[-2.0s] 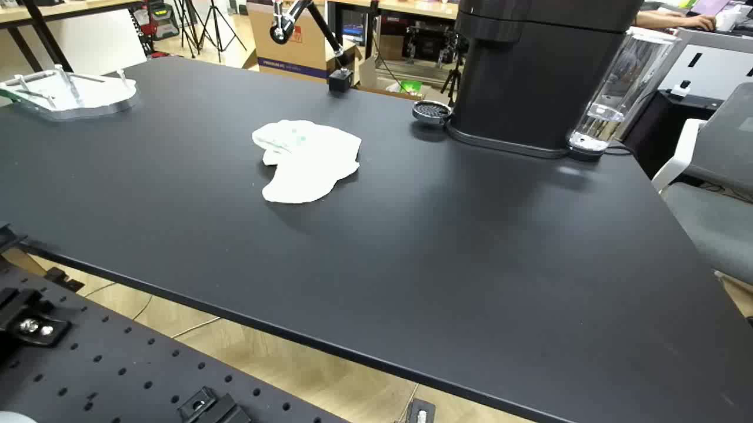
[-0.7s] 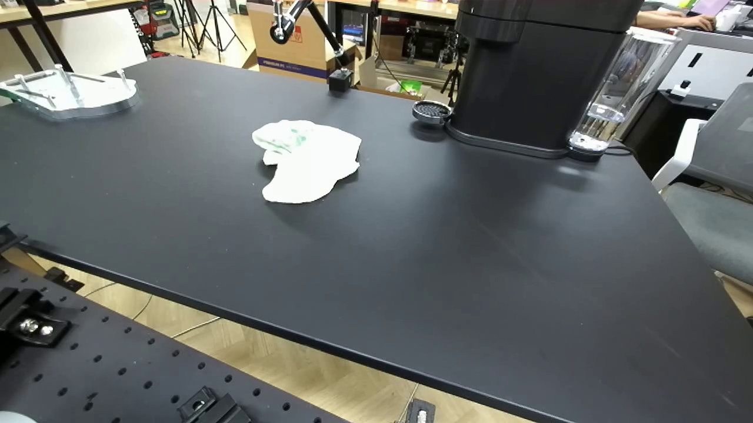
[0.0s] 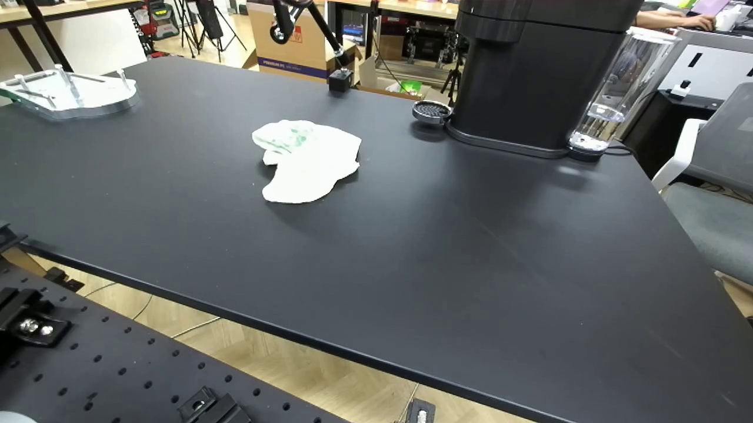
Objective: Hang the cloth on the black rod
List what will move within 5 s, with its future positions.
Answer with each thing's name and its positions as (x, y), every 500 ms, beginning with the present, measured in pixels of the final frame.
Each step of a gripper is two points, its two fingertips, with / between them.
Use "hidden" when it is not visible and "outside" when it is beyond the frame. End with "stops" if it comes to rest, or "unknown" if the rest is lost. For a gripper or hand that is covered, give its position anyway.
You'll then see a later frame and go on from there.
white cloth with green pattern: (306, 159) (306, 159) (306, 159) (306, 159) (304, 159) (300, 110) (296, 62) (292, 16) stops
gripper: (285, 31)/(221, 37) (319, 110)/(261, 110) (337, 140)/(288, 141) (335, 148)/(314, 149) (308, 144)/(307, 144) (309, 72)/(308, 72) outside outside outside outside outside

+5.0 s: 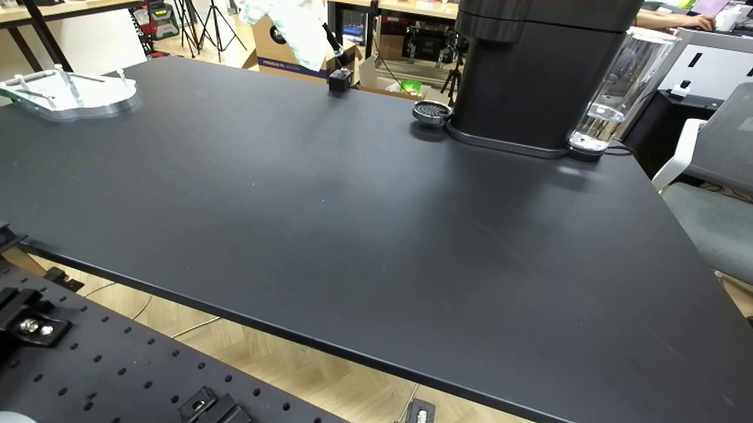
white cloth with green pattern: (289, 13) (291, 25) (292, 28) (293, 30) (294, 32) (293, 32) (292, 32) (293, 32) (294, 36) stops
gripper: outside outside outside outside outside (264, 2)/(263, 2) (256, 32)/(255, 32) (259, 34)/(251, 33) (270, 32)/(239, 28) (271, 27)/(225, 21) (274, 24)/(227, 21)

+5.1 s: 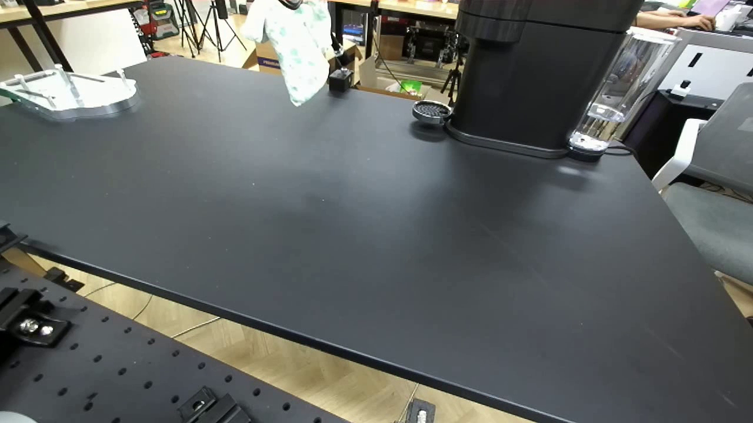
white cloth with green pattern: (292, 39) (296, 72) (302, 134) stops
gripper: (274, 23)/(227, 21) (293, 12)/(247, 17) (320, 1)/(276, 12) (319, 6)/(276, 16) (303, 22)/(258, 26) outside outside outside outside outside (305, 16)/(251, 19)

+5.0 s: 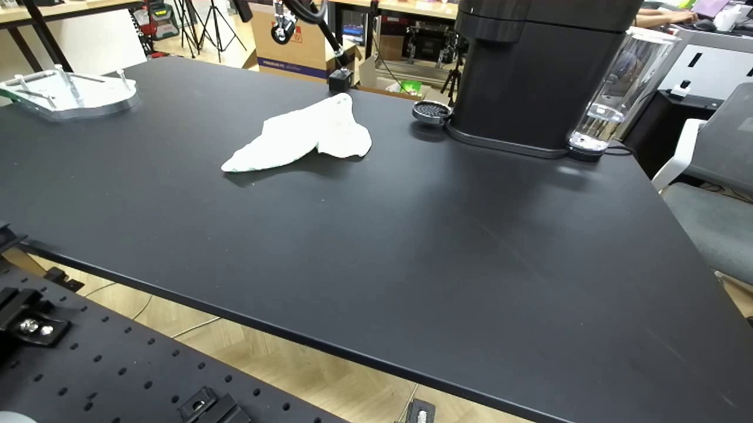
white cloth with green pattern: (302, 135) (302, 135) (302, 135) (302, 135) (302, 135) (302, 136) (299, 139) (293, 93) (286, 48) (278, 15) (265, 6)
gripper: (305, 16)/(251, 19) (344, 48)/(288, 50) (346, 56)/(291, 62) (365, 98)/(314, 105) (356, 120)/(311, 123) (344, 126)/(320, 128) (328, 122)/(327, 122) (338, 58)/(336, 58) outside outside outside

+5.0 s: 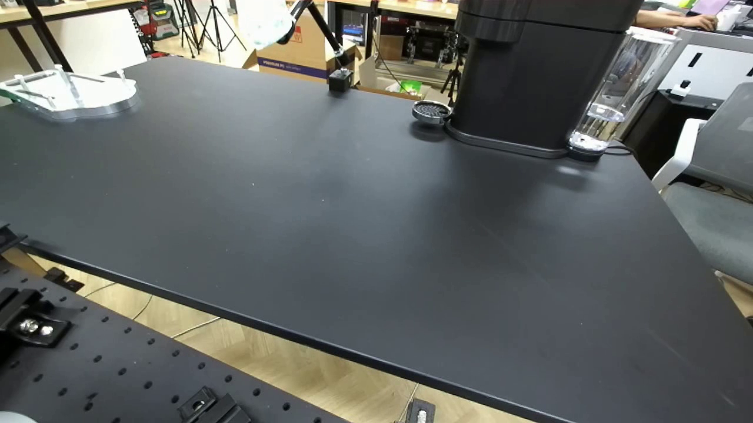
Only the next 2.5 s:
white cloth with green pattern: (265, 6) (276, 13) (281, 15) stops

